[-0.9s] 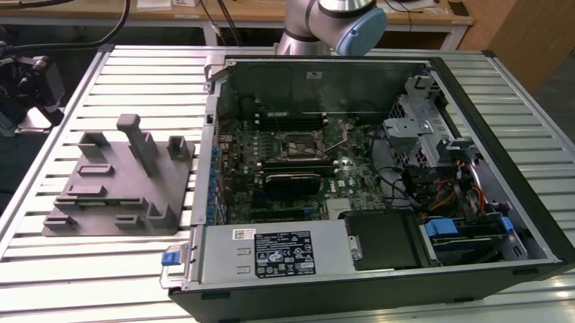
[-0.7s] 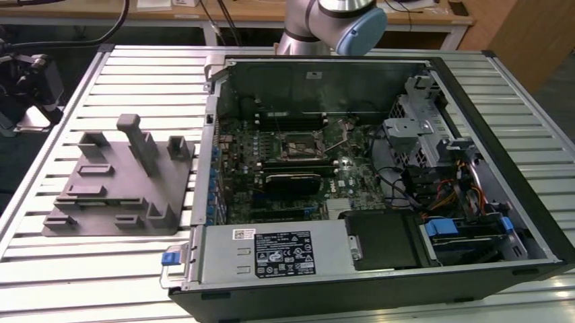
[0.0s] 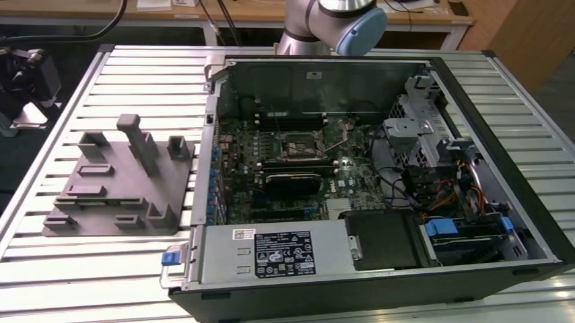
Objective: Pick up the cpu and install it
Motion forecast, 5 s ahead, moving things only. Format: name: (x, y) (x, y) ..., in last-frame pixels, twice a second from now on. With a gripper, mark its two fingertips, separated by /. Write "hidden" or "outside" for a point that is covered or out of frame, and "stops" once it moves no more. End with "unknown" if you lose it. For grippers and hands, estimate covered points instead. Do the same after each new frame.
silver square CPU: (30, 116) (27, 113) (24, 110) (23, 107) (21, 105) (19, 102) (17, 100) (15, 98) (13, 95) (10, 92) (8, 90)
gripper: (58, 122)/(27, 121) (57, 119)/(25, 119) (55, 117)/(23, 116) (53, 115)/(21, 114) (52, 113)/(19, 112) (50, 111)/(17, 110) (47, 108)/(14, 107) (46, 106)/(12, 105) (44, 103)/(9, 102) (40, 98)/(5, 97) (40, 98)/(5, 97)

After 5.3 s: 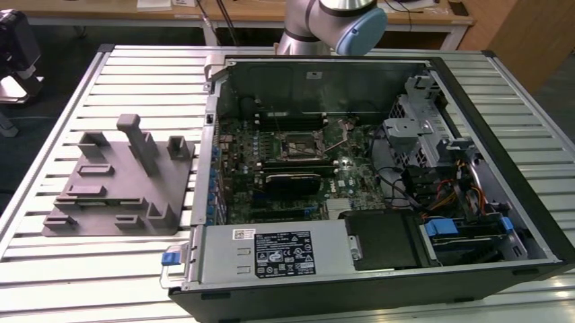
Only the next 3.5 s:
silver square CPU: (8, 90) (15, 90) (21, 90) (29, 90) (40, 89) (50, 89) (60, 89) (70, 89)
gripper: (40, 97)/(6, 96) (46, 97)/(12, 96) (52, 97)/(18, 96) (61, 97)/(27, 96) (71, 97)/(37, 96) (80, 97)/(46, 96) (90, 97)/(56, 96) (99, 97)/(65, 96)

